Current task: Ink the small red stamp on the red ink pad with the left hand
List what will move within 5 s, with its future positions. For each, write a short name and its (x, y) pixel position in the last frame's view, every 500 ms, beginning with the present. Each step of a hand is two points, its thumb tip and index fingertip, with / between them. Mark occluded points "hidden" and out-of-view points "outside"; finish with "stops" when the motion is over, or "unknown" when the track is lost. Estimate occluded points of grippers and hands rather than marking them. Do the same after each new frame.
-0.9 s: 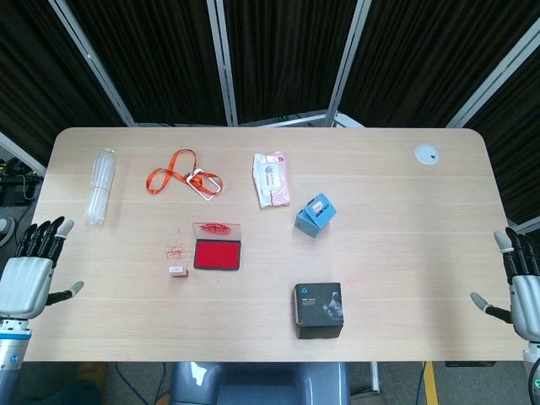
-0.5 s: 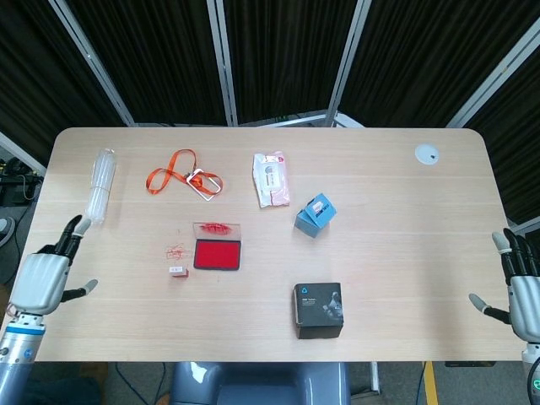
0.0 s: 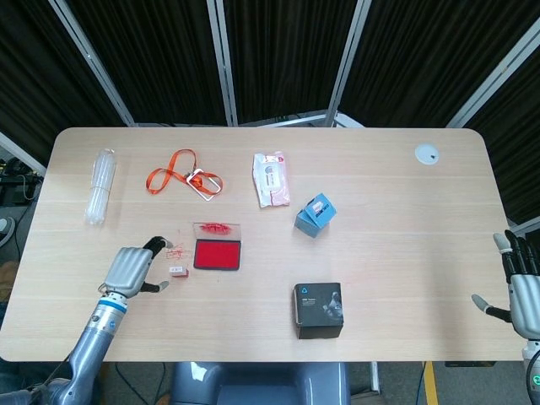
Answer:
small red stamp: (178, 272) (178, 272) (178, 272) (179, 271) (179, 269) (195, 258) (212, 254) stops
left robot hand: (167, 283)/(171, 246) (175, 275)/(178, 256) (177, 275)/(179, 257) (179, 274)/(180, 261) (179, 272)/(180, 261) (195, 262)/(195, 251) (212, 258)/(213, 247) stops

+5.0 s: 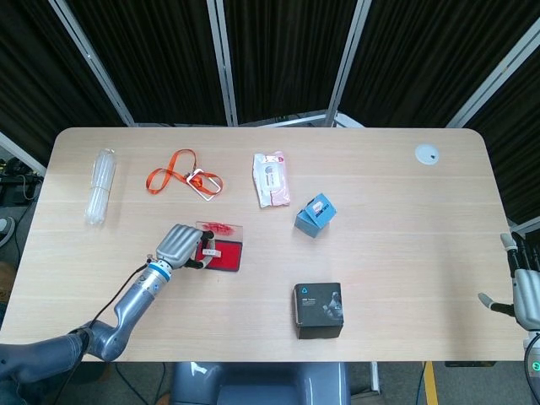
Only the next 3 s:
small red stamp: (211, 254) (183, 251) (174, 264) stops
left robot hand: (211, 257)/(212, 247) (183, 255)/(184, 246) (171, 267)/(173, 257) (173, 270)/(175, 260) (173, 272)/(177, 257) (150, 261)/(152, 232) (100, 267)/(94, 207)

